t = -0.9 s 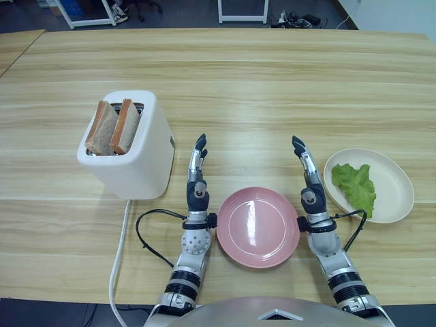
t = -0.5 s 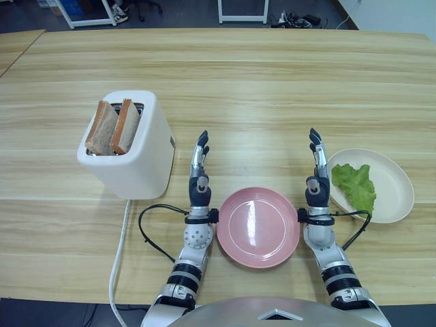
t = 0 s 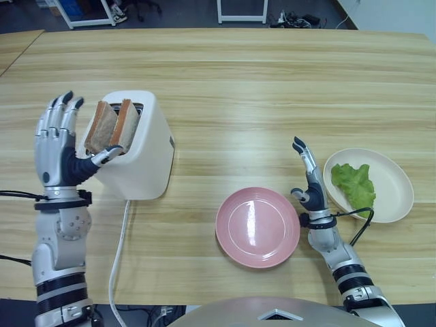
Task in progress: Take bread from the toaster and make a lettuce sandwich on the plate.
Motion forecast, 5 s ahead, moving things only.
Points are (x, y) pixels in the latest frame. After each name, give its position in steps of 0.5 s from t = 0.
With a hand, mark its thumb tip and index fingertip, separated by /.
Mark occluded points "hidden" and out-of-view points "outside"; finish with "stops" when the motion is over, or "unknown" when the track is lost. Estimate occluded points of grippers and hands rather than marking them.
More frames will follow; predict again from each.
slice of bread: (104, 131) (102, 130) (102, 127) (145, 149) (217, 190) (250, 222) (251, 231) stops
green lettuce leaf: (355, 187) (355, 187) (355, 187) (355, 187) (355, 187) (354, 186) (357, 185) (327, 195) (272, 214) (253, 224) (255, 225)
pink plate: (258, 227) (257, 227) (257, 227) (257, 227) (257, 227) (254, 230) (250, 232) stops
cream plate: (369, 185) (369, 185) (369, 185) (369, 185) (369, 185) (367, 185) (376, 185) (380, 184) (376, 184) stops
left robot hand: (121, 149)/(82, 99) (113, 145)/(85, 112) (105, 140)/(88, 121) (141, 153)/(130, 141) (205, 180)/(200, 169) (238, 207)/(235, 195) (240, 227)/(243, 196) (236, 226)/(241, 181) (230, 217)/(232, 169) (213, 198)/(206, 146) (136, 160)/(96, 112)
right robot hand: (292, 192)/(294, 144) (287, 195)/(287, 148) (284, 197)/(285, 150) (305, 190)/(312, 143) (340, 179)/(356, 129) (353, 185)/(376, 145) (359, 194)/(374, 172) (333, 203)/(335, 187) (281, 216)/(275, 200) (264, 242)/(250, 209) (270, 250)/(252, 206)

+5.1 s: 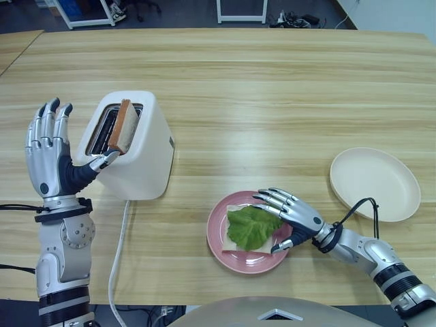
slice of bread: (249, 230) (249, 230) (249, 230) (249, 230) (248, 229) (248, 227) (244, 222) (243, 217) (244, 204) (244, 182) (244, 160)
slice of bread: (125, 130) (123, 128) (153, 132) (183, 137) (210, 160) (236, 197) (249, 215) (246, 208) (245, 193) (243, 172) (243, 151)
green lettuce leaf: (255, 225) (255, 225) (255, 225) (255, 225) (255, 225) (255, 224) (249, 218) (247, 212) (248, 199) (247, 177) (246, 156)
pink plate: (249, 232) (249, 232) (249, 232) (249, 232) (249, 230) (248, 229) (244, 224) (243, 218) (243, 205) (242, 182) (242, 160)
left robot hand: (119, 152)/(70, 105) (128, 146)/(104, 129) (145, 140)/(129, 124) (161, 134)/(154, 119) (187, 150)/(184, 137) (219, 182)/(218, 170) (236, 198)/(236, 187) (229, 207)/(227, 179) (222, 217)/(224, 179) (234, 217)/(236, 197) (238, 205)/(236, 180)
right robot hand: (271, 251)/(253, 205) (270, 251)/(251, 205) (274, 243)/(259, 192) (279, 235)/(268, 179) (284, 249)/(264, 192) (289, 277)/(252, 222) (278, 283)/(238, 236) (267, 261)/(240, 226) (256, 231)/(248, 212) (255, 220)/(250, 206) (253, 198)/(255, 179)

